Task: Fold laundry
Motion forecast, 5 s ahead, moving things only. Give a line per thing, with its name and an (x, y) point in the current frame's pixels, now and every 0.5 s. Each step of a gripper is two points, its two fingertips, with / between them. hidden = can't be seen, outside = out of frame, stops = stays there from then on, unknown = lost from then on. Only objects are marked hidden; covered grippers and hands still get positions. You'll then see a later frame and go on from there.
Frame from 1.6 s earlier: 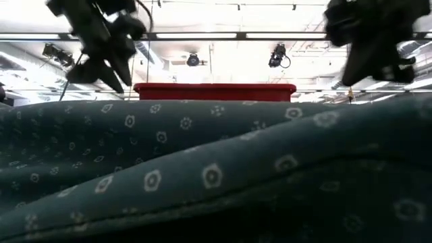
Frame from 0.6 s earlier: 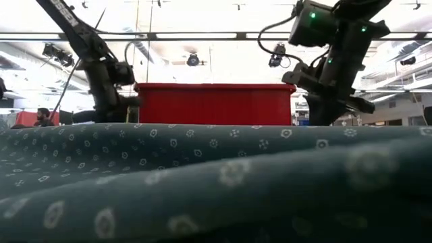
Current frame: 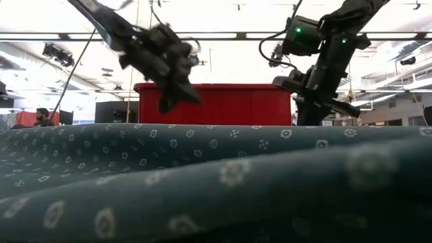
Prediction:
teal patterned garment: (217, 182) (225, 180) (233, 178) (235, 173) (233, 169) (233, 169) (229, 171) (221, 164) (216, 122) (221, 126) (246, 148)
robot's left gripper: (202, 103)/(202, 103) (178, 157)/(178, 157) (153, 144)/(153, 144) (141, 137)/(141, 137) (131, 104)/(131, 104) (70, 120)/(79, 111) (11, 153)/(25, 146) outside outside (90, 26)/(95, 14) outside
robot's right gripper: (298, 135)/(299, 136) (311, 139)/(312, 139) (364, 159)/(365, 159) (371, 146)/(372, 146) (330, 117)/(336, 119) (358, 105)/(364, 112) outside (402, 155)/(401, 158) outside outside (414, 95)/(415, 96)

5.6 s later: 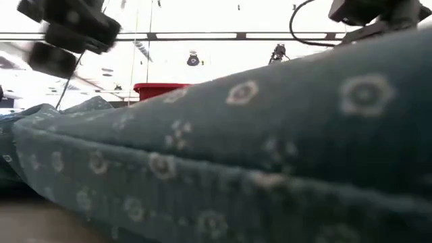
teal patterned garment: (246, 152) (246, 152) (246, 165) (246, 165) (246, 165) (246, 165) (246, 163) (231, 170) (215, 166) stops
robot's left gripper: (96, 45)/(104, 27) (175, 109)/(180, 100) (209, 141)/(214, 136) (150, 156)/(153, 154) (164, 99)/(167, 95) (220, 120)/(223, 116) (157, 163)/(161, 164) (154, 151)/(158, 152) (149, 143)/(152, 144) (146, 76)/(145, 72) (65, 20)/(37, 2)
robot's right gripper: (379, 118)/(380, 119) (364, 123)/(365, 124) (402, 133)/(403, 133) (397, 133)/(398, 133) (407, 130)/(408, 130) (393, 130)/(394, 130) (403, 136)/(404, 136) (367, 166)/(368, 166) (352, 150)/(354, 150) (306, 92)/(311, 97) (368, 85)/(359, 95)

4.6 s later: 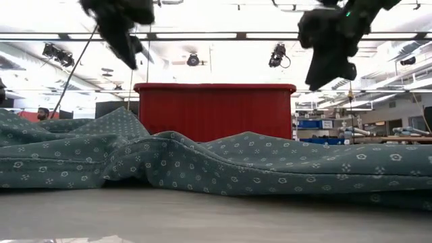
teal patterned garment: (213, 164) (213, 164) (214, 165) (214, 166) (212, 134) (223, 92) (226, 108) (207, 134) (192, 154) stops
robot's left gripper: (135, 69)/(131, 64) (40, 21)/outside (35, 155)/outside outside outside outside (153, 47)/(153, 47) (156, 101)/(155, 97) (151, 90)/(151, 79) (61, 103)/(55, 87) (59, 140)/(56, 131)
robot's right gripper: (308, 85)/(312, 91) (408, 87)/(390, 99) outside outside outside outside outside (417, 123)/(422, 127) (399, 88)/(404, 103) outside outside

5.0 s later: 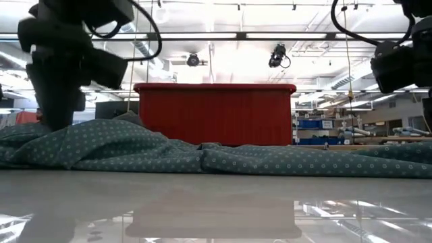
teal patterned garment: (192, 154) (192, 157) (202, 165) (206, 172) (206, 172) (206, 172) (206, 172) (204, 171) (197, 163) (201, 167) (204, 166)
robot's left gripper: (59, 140)/(56, 131) outside outside outside outside (41, 104)/(32, 93) (82, 134)/(73, 121) (86, 137)/(76, 126) (104, 140)/(96, 135) (113, 149)/(108, 143) (111, 156)/(110, 156)
robot's right gripper: outside outside outside outside (331, 107)/(324, 121) (158, 92)/(166, 103) (118, 121)/(128, 130) (124, 145)/(126, 146) (173, 103)/(173, 103) (182, 117)/(182, 117) (190, 121)/(190, 121)

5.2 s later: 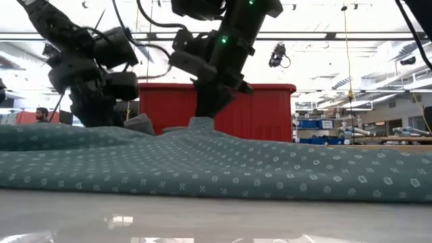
teal patterned garment: (206, 165) (201, 165) (204, 167) (204, 167) (204, 167) (204, 168) (197, 161) (185, 150) (175, 141) (185, 160) (188, 164)
robot's left gripper: (109, 146)/(109, 145) (126, 98)/(126, 98) (122, 115)/(122, 115) (123, 119)/(123, 119) (127, 117)/(127, 117) (123, 122)/(123, 122) (119, 141)/(119, 141) (133, 97)/(133, 97) (11, 53)/(11, 53) outside (116, 88)/(113, 73)
robot's right gripper: (200, 125)/(200, 125) (209, 153)/(215, 154) (205, 134)/(223, 145) (193, 127)/(209, 144) (194, 143)/(208, 157) (202, 154)/(203, 155) (221, 145)/(221, 145) (219, 98)/(219, 98) (234, 68)/(234, 68) (254, 74)/(256, 105) (190, 98)/(201, 119)

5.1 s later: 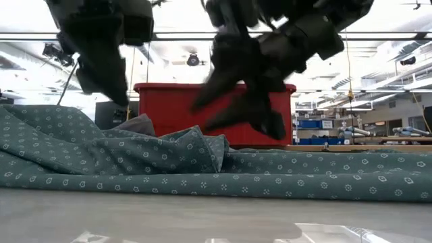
teal patterned garment: (188, 164) (188, 162) (188, 161) (188, 162) (192, 166) (192, 167) (194, 167) (203, 170) (209, 173) (209, 179) (208, 185)
robot's left gripper: (121, 103)/(119, 88) (66, 134)/(61, 129) (75, 80)/(67, 62) outside outside (73, 79)/(67, 60) (111, 150)/(111, 149) (88, 106)/(79, 95) outside outside outside
robot's right gripper: (194, 110)/(205, 129) (229, 156)/(239, 165) (207, 111)/(216, 124) (179, 117)/(187, 134) (218, 154)/(224, 172) (213, 116)/(220, 127) (220, 157)/(227, 160) (252, 130)/(257, 138) (229, 155)/(235, 164) (419, 165)/(413, 171) outside

